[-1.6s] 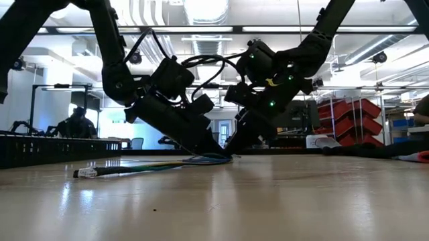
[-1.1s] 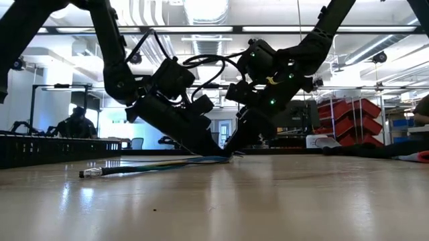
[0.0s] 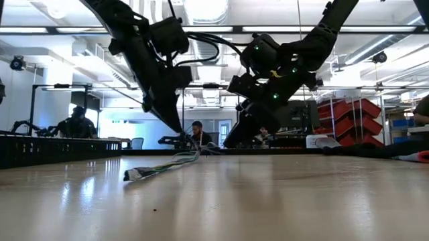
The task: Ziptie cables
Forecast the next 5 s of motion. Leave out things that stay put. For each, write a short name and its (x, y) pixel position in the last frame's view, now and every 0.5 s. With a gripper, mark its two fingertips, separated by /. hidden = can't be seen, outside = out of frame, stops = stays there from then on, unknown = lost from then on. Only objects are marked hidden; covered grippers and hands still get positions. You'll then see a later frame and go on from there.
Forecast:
multicolored wire bundle with connector: (172, 163) (169, 164) (168, 165) (168, 165) (168, 165) (169, 165) (168, 164) (168, 164) (173, 122) (179, 80) (177, 66)
black zip tie: (145, 106) (136, 141) (134, 149) (133, 150) (130, 153) (127, 155) (135, 157) (142, 159) (169, 97) (196, 34) (202, 11)
left gripper: (180, 133)/(183, 132) (156, 141)/(163, 142) (139, 125)/(151, 123) (132, 117)/(144, 112) (127, 124)/(138, 119) (123, 131)/(132, 126) (121, 127)/(130, 123) (119, 123)/(128, 120) (101, 129)/(114, 126) (82, 135)/(100, 131) (65, 143)/(83, 140)
right gripper: (223, 145)/(228, 148) (223, 145)/(228, 148) (224, 145)/(228, 148) (218, 148)/(222, 151) (206, 152)/(212, 155) (194, 157)/(202, 160) (191, 158)/(197, 160) (188, 159)/(192, 160) (202, 106)/(206, 108) (216, 53)/(220, 56) (219, 35)/(223, 38)

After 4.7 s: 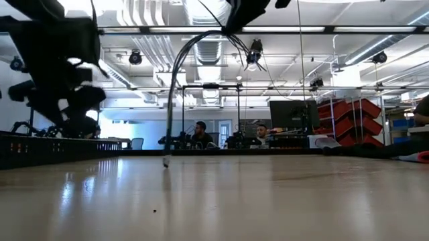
multicolored wire bundle with connector: (181, 64) (174, 68) (186, 74) (224, 35) (210, 25) (134, 32) (109, 52) (117, 99) (131, 124) (149, 134) (167, 145)
black zip tie: (206, 9) (200, 13) (205, 13) (240, 1) (191, 12) (168, 3) (150, 10) (161, 47) (168, 73) (173, 93) (179, 112)
black slotted cable duct: (55, 151) (54, 151) (119, 150) (169, 150) (170, 150) (170, 150) (170, 150) (170, 150) (172, 150) (177, 150) (181, 150)
left gripper: (75, 137)/(94, 133) (59, 147)/(75, 145) (129, 151)/(137, 149) (169, 150)/(177, 147) (168, 111)/(179, 108) (34, 99)/(70, 91) (102, 64)/(106, 61) (100, 78)/(104, 75) (101, 83)/(105, 80) (103, 83)/(106, 80) (104, 82)/(108, 79)
right gripper: (222, 31)/(226, 35) (217, 37)/(221, 40) (222, 38)/(226, 42) (245, 7)/(249, 11) (238, 3)/(242, 6) (177, 18)/(181, 22) (145, 33)/(149, 37) (167, 74)/(171, 77) (189, 102)/(192, 104) (209, 121)/(213, 122) (230, 139)/(233, 140)

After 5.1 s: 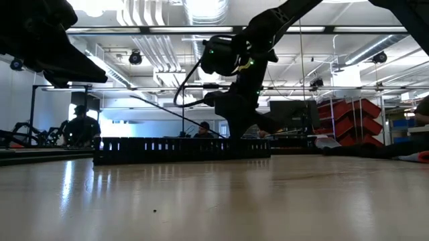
multicolored wire bundle with connector: (171, 147) (182, 147) stops
black zip tie: (180, 116) (209, 121) (209, 125) (208, 123) (208, 122) stops
black slotted cable duct: (182, 150) (192, 150) stops
right gripper: (234, 143)/(237, 143) (232, 139)/(243, 141) (259, 117)/(266, 120) (257, 130)/(261, 131) (256, 139)/(259, 140) (261, 134)/(264, 135) (253, 132)/(256, 133) (267, 139)/(269, 139) (269, 138)/(272, 138) (242, 117)/(244, 118) (228, 112)/(230, 114)

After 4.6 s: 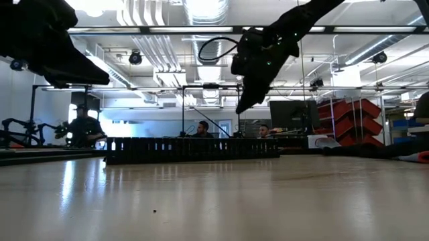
black zip tie: (210, 120) (210, 120) (210, 120) (209, 119) (207, 120) (205, 120) (203, 119) (204, 114) (200, 133) (202, 128) (203, 125)
left gripper: (107, 84)/(110, 80) (107, 84)/(110, 80) (107, 84)/(110, 80) (108, 84)/(110, 80) (109, 80)/(112, 76) (111, 77)/(113, 71) (117, 75)/(120, 70) (141, 84)/(145, 80) (154, 98)/(158, 94) (159, 111)/(162, 107) (164, 124)/(169, 120)
right gripper: (236, 112)/(239, 114) (225, 112)/(228, 114) (215, 111)/(218, 113) (207, 112)/(210, 115) (211, 119)/(214, 122) (214, 127)/(217, 129) (217, 132)/(220, 134) (217, 129)/(220, 131) (214, 137)/(217, 139) (216, 135)/(219, 137) (217, 134)/(220, 136)

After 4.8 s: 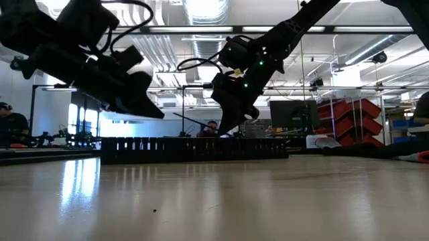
multicolored wire bundle with connector: (188, 147) (193, 147) (199, 147) (204, 147) (211, 145) (220, 145) stops
black zip tie: (203, 125) (202, 125) (201, 125) (204, 125) (221, 133) (230, 137) (243, 108) (250, 92) (257, 93) (236, 120) (228, 122)
black slotted cable duct: (194, 150) (200, 150) (205, 149) (208, 149) (207, 147) (215, 148) stops
left gripper: (162, 118)/(165, 115) (168, 131)/(175, 127) (174, 144)/(185, 139) (173, 147)/(183, 142) (171, 143)/(179, 140) (178, 144)/(186, 140) stops
right gripper: (217, 134)/(220, 136) (218, 135)/(220, 136) (218, 135)/(221, 137) (224, 136)/(228, 138) (239, 142)/(243, 143) (241, 144)/(246, 144) (237, 132)/(241, 134) (243, 106)/(247, 108) (251, 108)/(254, 111) (245, 119)/(248, 121) (240, 129)/(244, 131)

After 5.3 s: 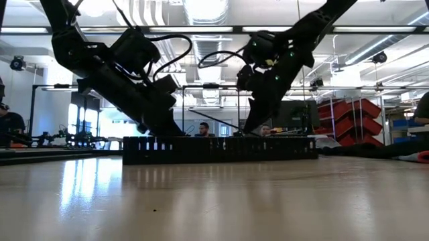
black zip tie: (226, 123) (225, 115) (225, 112) (226, 113) (230, 121) (231, 135) (232, 133) (234, 138) hidden hidden hidden
left gripper: (180, 145)/(188, 141) (180, 145)/(188, 141) (183, 141)/(191, 136) (186, 141)/(194, 134) (182, 154)/(190, 147) (193, 154)/(199, 147) stops
right gripper: (243, 132)/(246, 134) (241, 125)/(244, 127) (240, 123)/(243, 125) (241, 124)/(244, 126) (244, 129)/(248, 131) (248, 140)/(252, 141) (246, 141)/(251, 142) (245, 144)/(250, 145) (244, 147)/(249, 149) (265, 139)/(269, 140) (286, 129)/(290, 130)

